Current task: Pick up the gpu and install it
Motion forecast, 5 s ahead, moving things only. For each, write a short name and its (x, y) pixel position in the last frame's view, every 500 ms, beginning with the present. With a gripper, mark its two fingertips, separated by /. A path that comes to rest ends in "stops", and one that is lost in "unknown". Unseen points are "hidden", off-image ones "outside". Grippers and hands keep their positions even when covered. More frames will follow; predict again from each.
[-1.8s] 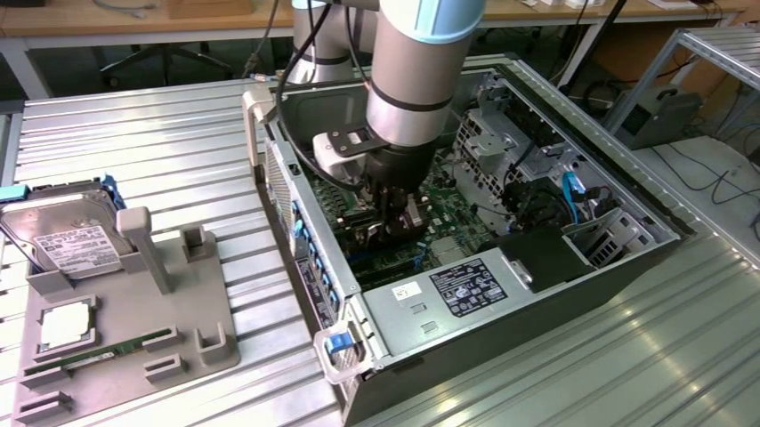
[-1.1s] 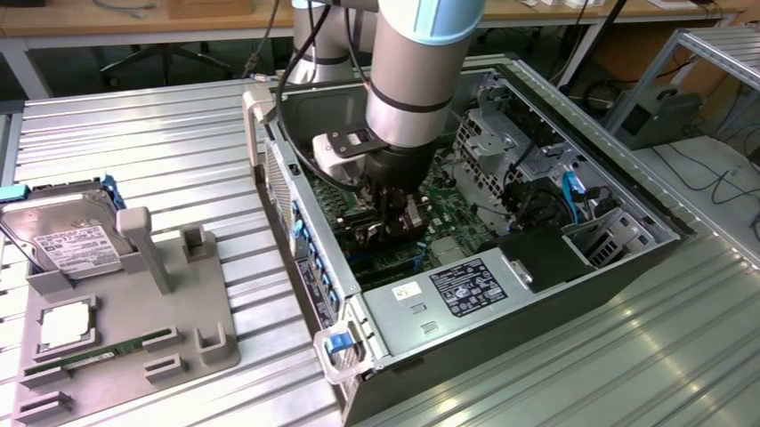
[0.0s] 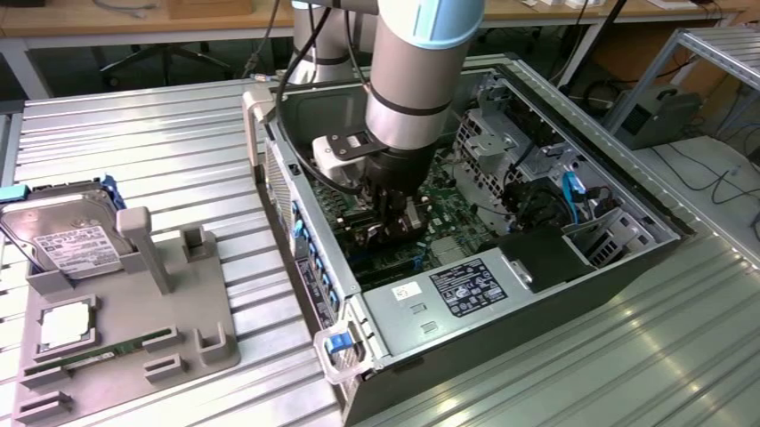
gripper: (378, 228)/(383, 238) (378, 228)/(383, 238) (377, 228)/(383, 238) (377, 223)/(385, 237) (380, 212)/(388, 226) (384, 198)/(392, 213) (388, 193)/(396, 208) (389, 193)/(397, 207) stops

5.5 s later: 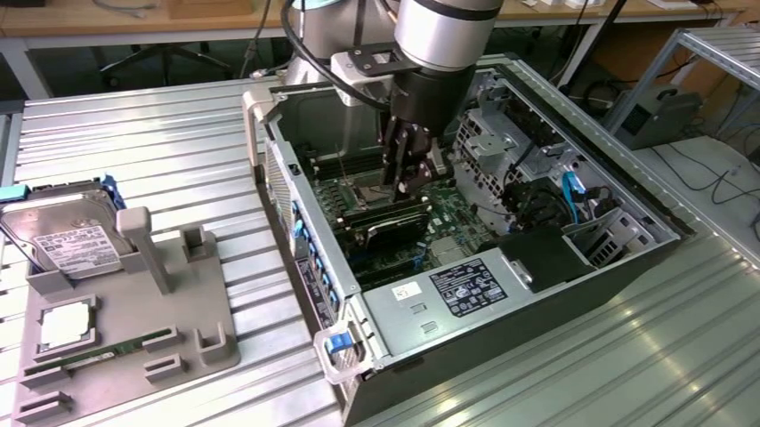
gripper: (390, 183)/(398, 197) (392, 187)/(396, 193) (391, 202)/(391, 202) (390, 205)/(390, 205) (388, 203)/(388, 204) (389, 205)/(389, 205) (388, 208)/(388, 208) (387, 211)/(387, 212) (386, 215)/(386, 215) stops

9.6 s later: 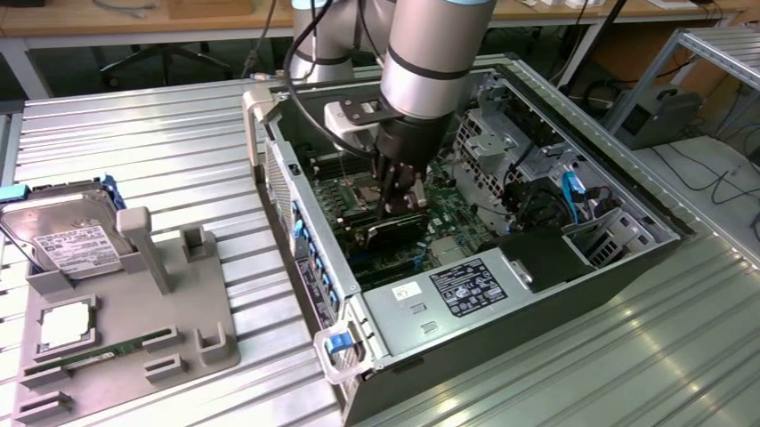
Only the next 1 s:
gripper: (385, 214)/(385, 215) (387, 208)/(387, 209) (390, 196)/(391, 196)

